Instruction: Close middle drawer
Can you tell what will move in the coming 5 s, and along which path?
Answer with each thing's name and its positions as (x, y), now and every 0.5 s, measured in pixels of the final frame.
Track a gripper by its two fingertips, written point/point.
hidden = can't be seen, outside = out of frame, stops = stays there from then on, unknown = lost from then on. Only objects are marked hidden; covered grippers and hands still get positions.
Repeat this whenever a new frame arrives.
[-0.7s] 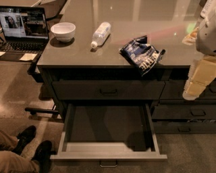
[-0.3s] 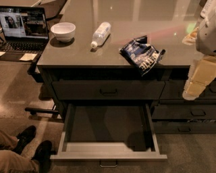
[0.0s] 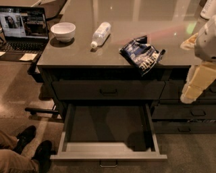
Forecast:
robot gripper: (181, 47)/(185, 101) (170, 71)/(173, 122) (160, 91)/(163, 138) (151, 109)/(154, 153) (147, 115)/(151, 157) (146, 118)/(151, 161) (145, 135)/(149, 167) (144, 152)/(145, 165) (143, 158)/(143, 163) (142, 162)/(142, 165) (140, 159)/(141, 167)

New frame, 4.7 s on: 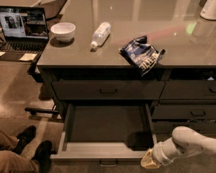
dark gray drawer with metal handle: (109, 132) (109, 129) (108, 127) (108, 122) (108, 110) (108, 110) (108, 110) (108, 110) (108, 110) (108, 107) (108, 103)
robot gripper: (141, 163)/(142, 165) (139, 157)/(141, 168) (136, 152)/(140, 171) (134, 142)/(139, 172) (129, 128)/(133, 162) (130, 128)/(133, 162) (130, 130)/(130, 155) (130, 130)/(130, 139) (129, 128)/(129, 129) (132, 118)/(127, 134) (135, 108)/(125, 135)

